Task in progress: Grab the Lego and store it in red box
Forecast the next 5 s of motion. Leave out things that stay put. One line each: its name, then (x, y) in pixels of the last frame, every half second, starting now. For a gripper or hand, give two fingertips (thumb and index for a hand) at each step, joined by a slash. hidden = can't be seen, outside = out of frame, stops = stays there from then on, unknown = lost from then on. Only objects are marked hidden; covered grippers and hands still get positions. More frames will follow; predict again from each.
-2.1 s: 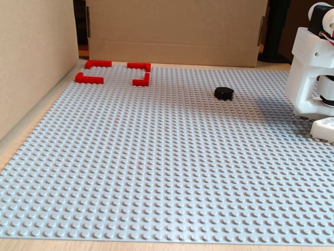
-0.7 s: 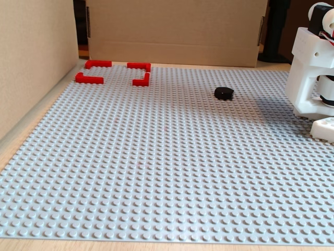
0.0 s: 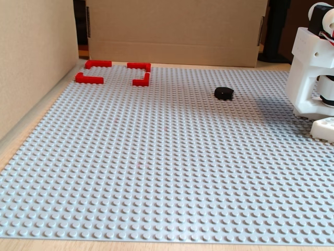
black hexagonal Lego piece: (224, 94) (224, 94) (224, 94) (215, 97) (147, 144) (131, 156) stops
human hand: outside outside (269, 131)/(235, 99) (206, 116)/(208, 96) (184, 159)/(141, 137) outside outside outside outside outside outside

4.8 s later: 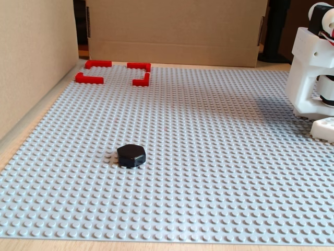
white robot gripper: outside outside outside outside outside outside (133, 106)/(122, 94) (134, 112)/(124, 100) (130, 120)/(121, 106) (125, 131)/(118, 117) (128, 148)/(123, 128)

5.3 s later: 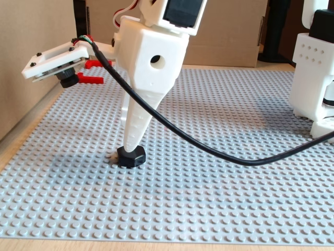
black hexagonal Lego piece: (131, 156) (131, 156) (131, 156) (135, 156) (151, 159) (164, 161) stops
white robot gripper: (128, 152)/(125, 127) (134, 162)/(128, 136) (130, 167)/(124, 140) (130, 167)/(124, 145) (149, 160)/(140, 139) (163, 156)/(154, 135) (164, 160)/(156, 139) (165, 164)/(157, 143) (167, 168)/(160, 146) (172, 174)/(163, 150) (171, 176)/(162, 154)

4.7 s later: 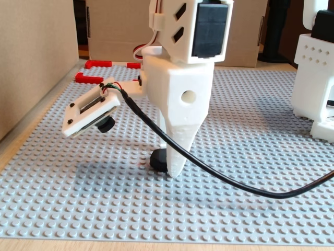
black hexagonal Lego piece: (164, 161) (162, 163) hidden hidden hidden hidden (125, 75) stops
white robot gripper: (174, 177)/(165, 152) (170, 175)/(161, 156) outside outside outside outside (116, 58)/(128, 53) outside outside outside outside

